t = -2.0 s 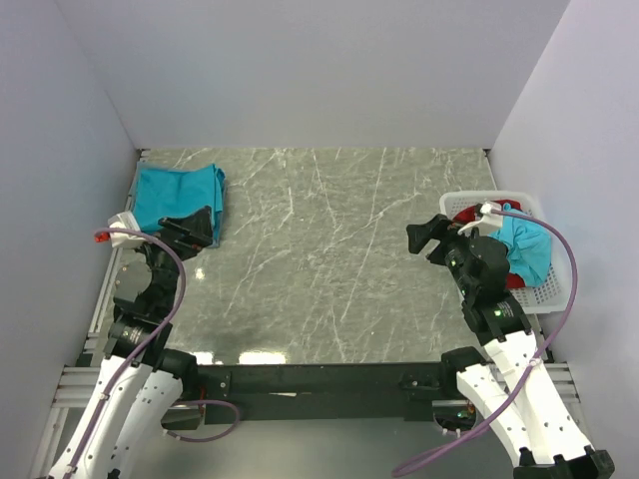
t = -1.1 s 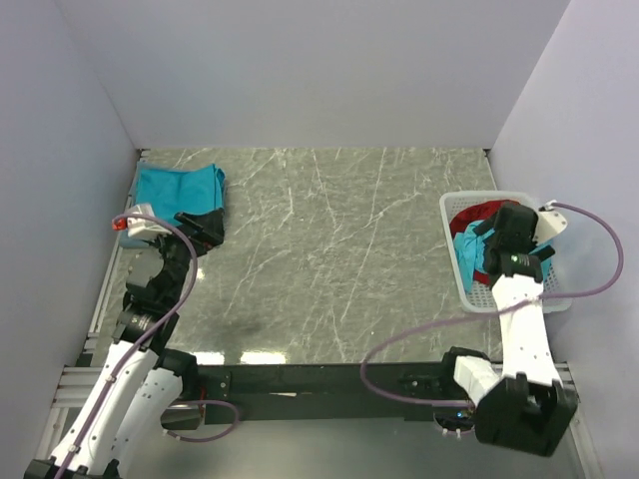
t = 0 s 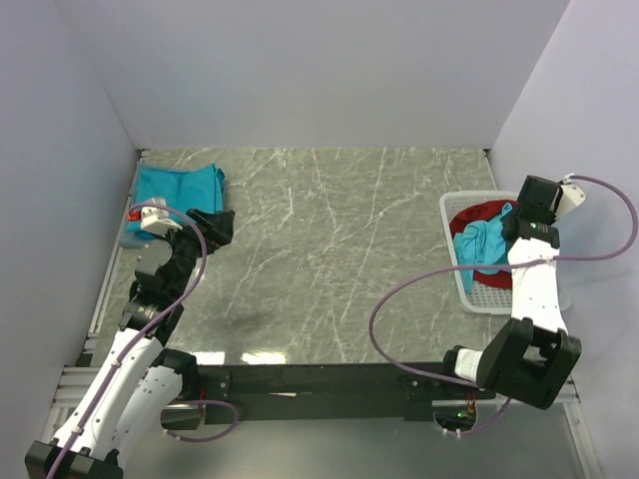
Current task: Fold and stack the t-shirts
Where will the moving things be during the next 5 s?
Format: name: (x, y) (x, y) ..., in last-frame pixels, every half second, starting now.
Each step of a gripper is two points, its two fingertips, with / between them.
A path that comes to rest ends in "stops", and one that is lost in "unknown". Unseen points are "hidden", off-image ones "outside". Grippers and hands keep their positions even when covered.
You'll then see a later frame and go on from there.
turquoise t-shirt: (499, 244) (495, 230) (425, 185) (279, 214) (296, 251) (308, 271) (308, 271) (308, 271) (308, 271) (310, 264) (322, 242)
robot's left gripper: (205, 221)/(231, 211) (206, 222)/(233, 211) (211, 224)/(237, 214) (214, 227)/(239, 216) (231, 238)/(255, 226) (268, 297)/(293, 289) (276, 349)/(299, 345) (280, 347)/(295, 345) (287, 348)/(295, 348) (286, 315)/(286, 315) (254, 190)/(254, 190)
robot's right gripper: (520, 224)/(520, 224) (521, 158)/(521, 158) (413, 81)/(413, 81) (325, 102)/(325, 102) (399, 233)/(399, 233) (400, 240)/(400, 240) (405, 250)/(405, 250) (406, 250)/(406, 250) (406, 251)/(406, 251) (405, 248)/(405, 248) (416, 189)/(416, 189)

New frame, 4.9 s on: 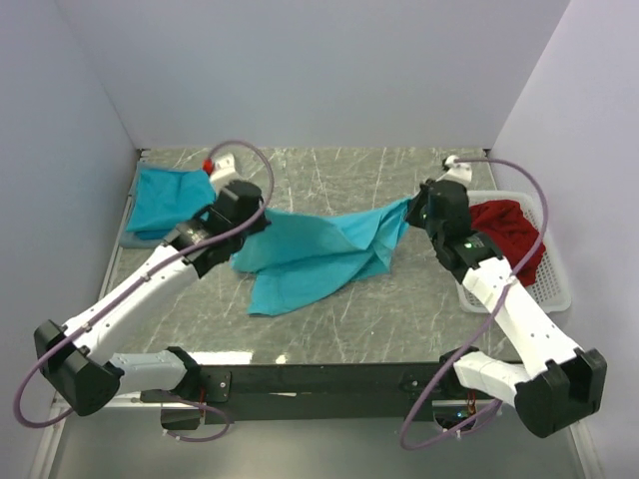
turquoise t-shirt: (319, 252) (333, 201) (334, 240) (331, 278) (325, 312) (323, 319) (323, 319) (323, 319) (323, 319) (324, 315) (330, 297)
robot's left gripper: (262, 212)/(262, 212) (205, 142)/(205, 142) (132, 138)/(132, 138) (182, 121)/(182, 121) (204, 218)/(235, 202) (236, 228)/(264, 214) (245, 255)/(272, 242) (247, 260)/(273, 247) (247, 257)/(274, 244) (254, 255)/(279, 242) (262, 241)/(287, 228)
robot's right gripper: (411, 202)/(411, 202) (459, 153)/(459, 153) (561, 175)/(561, 175) (503, 150)/(503, 150) (378, 206)/(406, 208) (370, 224)/(396, 228) (369, 241)/(394, 247) (375, 200)/(400, 208) (376, 230)/(402, 236) (378, 232)/(402, 237) (382, 213)/(405, 218)

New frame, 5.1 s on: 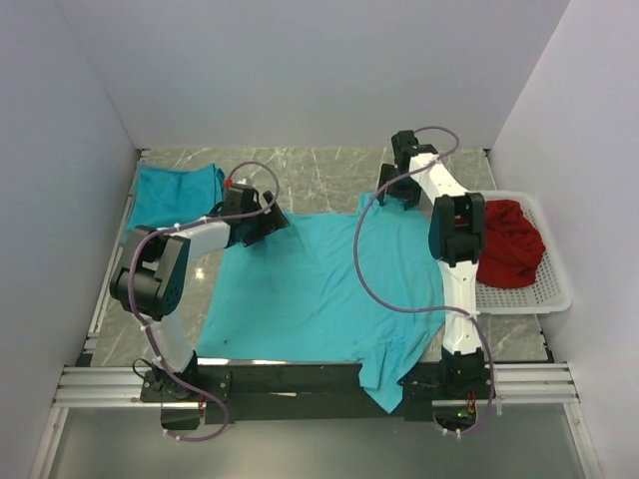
turquoise t-shirt: (332, 291) (334, 282) (334, 282) (335, 277) (335, 258) (335, 249) stops
robot's left gripper: (264, 237)/(289, 224) (261, 222)/(287, 208) (258, 248)/(285, 236) (256, 250)/(283, 238) (258, 229)/(283, 216) (260, 220)/(286, 209) (242, 277)/(268, 262) (216, 324)/(236, 300) (219, 309)/(222, 305) (208, 297)/(208, 297) (205, 293)/(205, 293)
robot's right gripper: (382, 205)/(404, 209) (382, 192)/(405, 196) (388, 241)/(414, 245) (388, 252)/(414, 255) (383, 221)/(408, 224) (384, 208)/(410, 209) (381, 259)/(409, 265) (383, 265)/(410, 272) (383, 266)/(411, 272) (387, 279)/(416, 286) (376, 305)/(402, 314)

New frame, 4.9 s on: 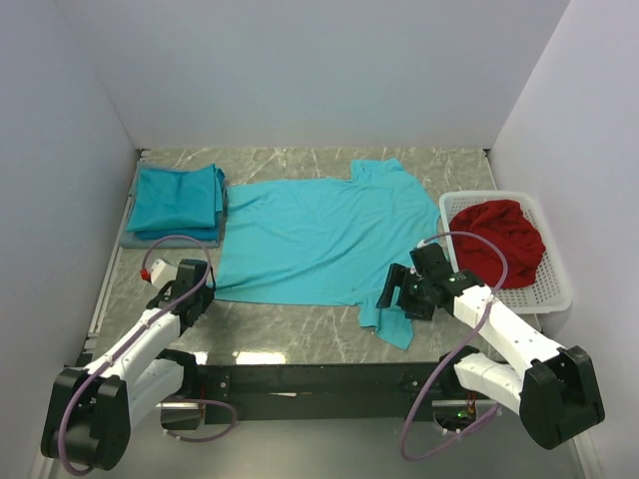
turquoise t-shirt: (335, 244) (336, 244) (336, 245) (336, 245) (336, 245) (336, 248) (336, 252) (337, 246) (337, 237) (337, 232) (337, 232)
robot's left gripper: (205, 294)/(205, 294) (206, 291)/(206, 291) (209, 289)/(209, 289) (211, 290)/(211, 290) (213, 291)/(213, 291) (219, 302)/(219, 302) (220, 309)/(220, 309) (213, 276)/(213, 276) (213, 256)/(213, 256) (212, 253)/(212, 253) (211, 251)/(215, 245)
robot's right gripper: (378, 305)/(404, 315) (394, 304)/(421, 317) (385, 317)/(414, 327) (389, 334)/(413, 342) (404, 337)/(404, 337) (412, 340)/(412, 340) (415, 344)/(415, 344) (417, 306)/(417, 306) (415, 271)/(415, 271) (409, 247)/(409, 247) (393, 224)/(404, 224)

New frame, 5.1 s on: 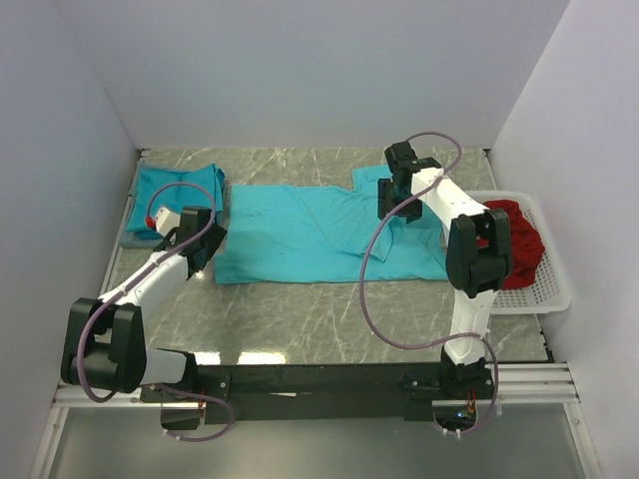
turquoise t-shirt: (337, 232) (337, 232) (337, 231) (335, 229) (334, 228) (335, 229) (335, 246) (335, 256) stops
robot's left gripper: (205, 254)/(219, 233) (231, 243)/(251, 220) (246, 261)/(268, 241) (244, 265)/(266, 246) (240, 266)/(263, 247) (236, 268)/(259, 249) (232, 295)/(252, 272) (224, 272)/(246, 249) (227, 280)/(250, 259) (224, 278)/(246, 256) (232, 280)/(254, 259)
robot's right gripper: (385, 221)/(406, 221) (376, 244)/(398, 247) (357, 255)/(377, 260) (345, 226)/(364, 232) (364, 242)/(386, 247) (378, 262)/(400, 268) (391, 293)/(414, 301) (374, 275)/(396, 281) (360, 265)/(381, 271) (332, 224)/(353, 229) (362, 251)/(386, 256)

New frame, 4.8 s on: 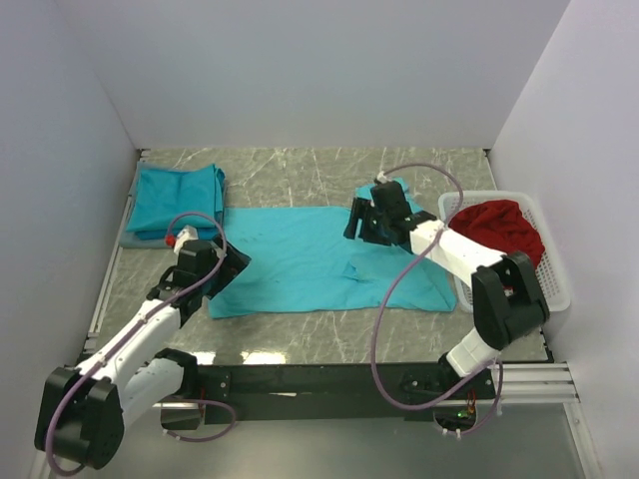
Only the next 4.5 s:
turquoise t-shirt: (335, 256) (335, 262) (334, 268) stops
robot's left gripper: (226, 279)/(248, 258) (237, 281)/(259, 261) (234, 297)/(253, 275) (222, 273)/(245, 251) (232, 218)/(248, 207) (230, 229)/(241, 222) (230, 229)/(235, 225) (233, 234)/(233, 234) (236, 228)/(236, 228) (238, 222)/(238, 222)
robot's right gripper: (345, 234)/(368, 238) (378, 270)/(402, 276) (385, 293)/(408, 301) (384, 264)/(408, 272) (382, 262)/(406, 269) (380, 263)/(405, 269) (380, 265)/(404, 270) (380, 244)/(405, 250) (373, 192)/(397, 200) (366, 181)/(388, 186)

